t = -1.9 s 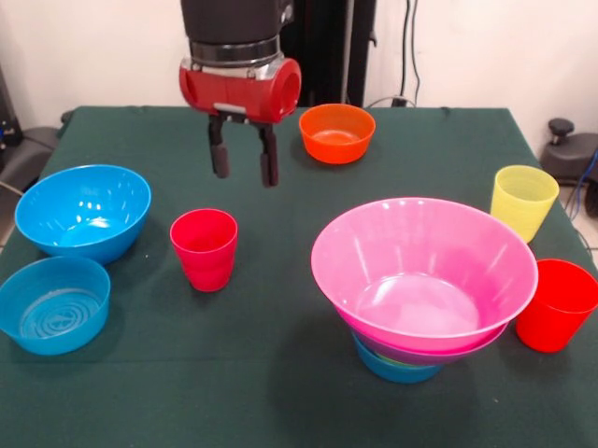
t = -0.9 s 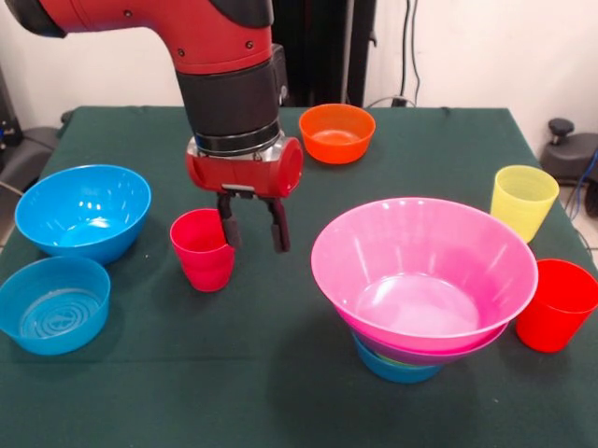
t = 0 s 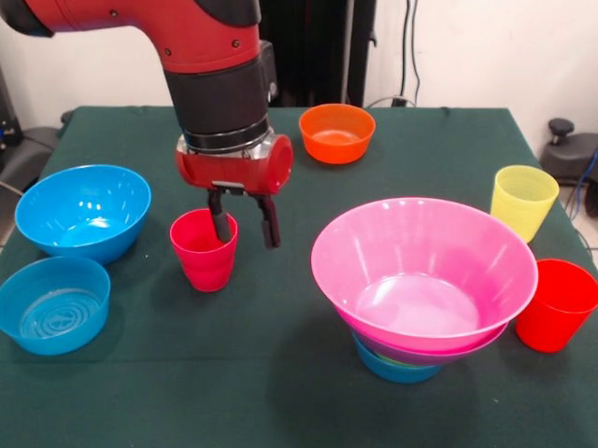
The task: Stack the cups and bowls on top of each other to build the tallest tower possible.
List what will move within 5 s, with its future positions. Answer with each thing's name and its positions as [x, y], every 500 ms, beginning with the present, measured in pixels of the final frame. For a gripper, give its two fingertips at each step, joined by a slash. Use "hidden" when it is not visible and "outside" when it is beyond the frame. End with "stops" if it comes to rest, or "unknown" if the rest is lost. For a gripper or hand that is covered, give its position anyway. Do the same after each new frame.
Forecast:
gripper: [268, 247]/[233, 242] [253, 234]/[216, 229] [242, 229]/[205, 224] [212, 221]/[178, 215] [192, 218]/[159, 212] [208, 219]/[174, 213] [259, 229]/[223, 225] [289, 251]/[254, 249] [295, 257]/[261, 256] [276, 232]/[241, 230] [270, 197]/[231, 194]

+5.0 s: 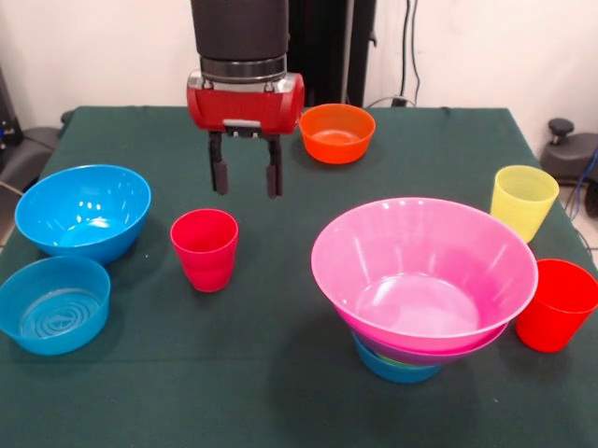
pinkish-red plastic cup: [205, 249] [205, 249] [205, 249] [205, 249] [205, 249] [211, 253] [209, 256] [185, 264] [186, 251] [180, 221] [195, 183]
gripper: [270, 197]/[231, 194] [276, 197]/[237, 194] [276, 203]/[238, 200] [268, 211]/[233, 208] [266, 234]/[231, 232] [260, 269]/[227, 266] [247, 282]/[213, 279] [213, 278]/[212, 278] [209, 267]/[209, 267] [204, 240]/[204, 240] [213, 200]/[213, 200]

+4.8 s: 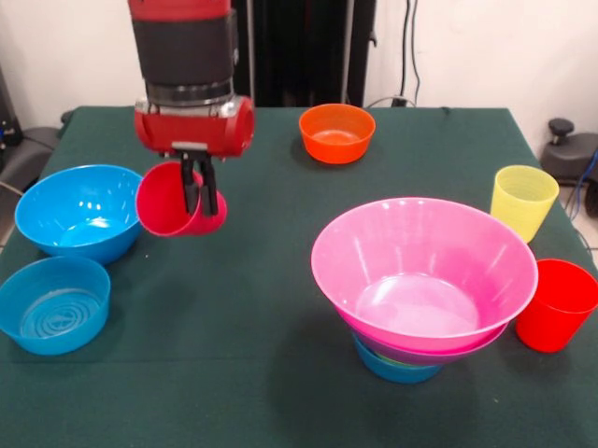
pinkish-red plastic cup: [179, 199] [219, 160] [268, 127] [315, 114] [332, 134] [348, 199] [364, 230] [365, 250] [348, 254] [353, 257] [376, 259]
gripper: [205, 218]/[205, 218] [234, 183]/[234, 183] [307, 143]/[307, 143] [353, 124]/[353, 124] [359, 144]/[359, 144] [370, 214]/[370, 214] [390, 260]/[390, 260] [387, 272]/[387, 272] [366, 274]/[366, 274] [371, 277]/[371, 277] [393, 278]/[393, 278]

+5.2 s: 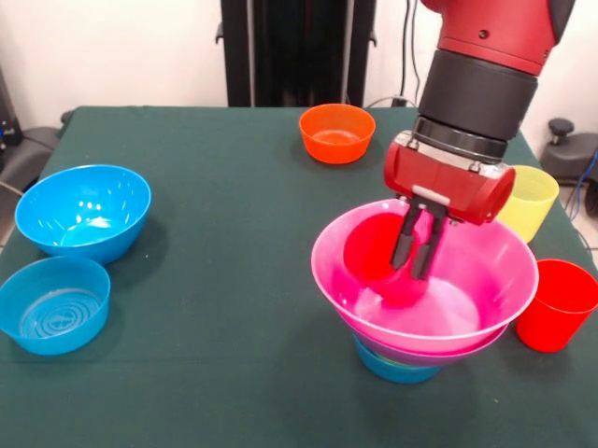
pinkish-red plastic cup: [386, 259] [367, 269] [382, 291] [386, 291] stops
gripper: [413, 275]/[403, 270] [430, 278]/[391, 258] [420, 277]/[382, 256] [404, 278]/[366, 257] [402, 278]/[364, 257] [405, 281]/[368, 260] [398, 301]/[361, 278] [396, 286]/[358, 263] [338, 176]/[304, 159] [243, 102]/[218, 92] [199, 127]/[177, 114]

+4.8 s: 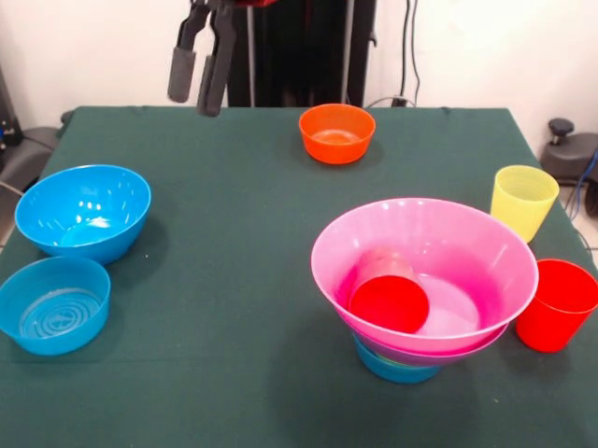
gripper: [200, 109]/[178, 98] [222, 148]/[198, 134] [269, 160]/[239, 145] [363, 161]/[324, 148] [423, 161]/[382, 148] [428, 163]/[389, 150] [435, 158]/[396, 145] [475, 153]/[436, 142] [489, 153]/[450, 143] [476, 170]/[439, 159] [481, 177]/[445, 166]

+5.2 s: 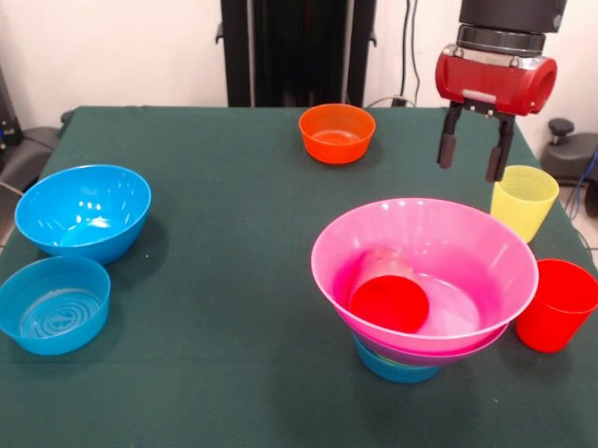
gripper: [485, 180]/[450, 168] [512, 174]/[477, 163] [509, 175]/[475, 164] [492, 201]/[460, 188] [478, 206]/[449, 193] [473, 201]/[446, 187] [504, 177]/[475, 165] [531, 167]/[500, 156] [545, 175]/[514, 166] [534, 183]/[504, 173] [530, 180]/[501, 170]

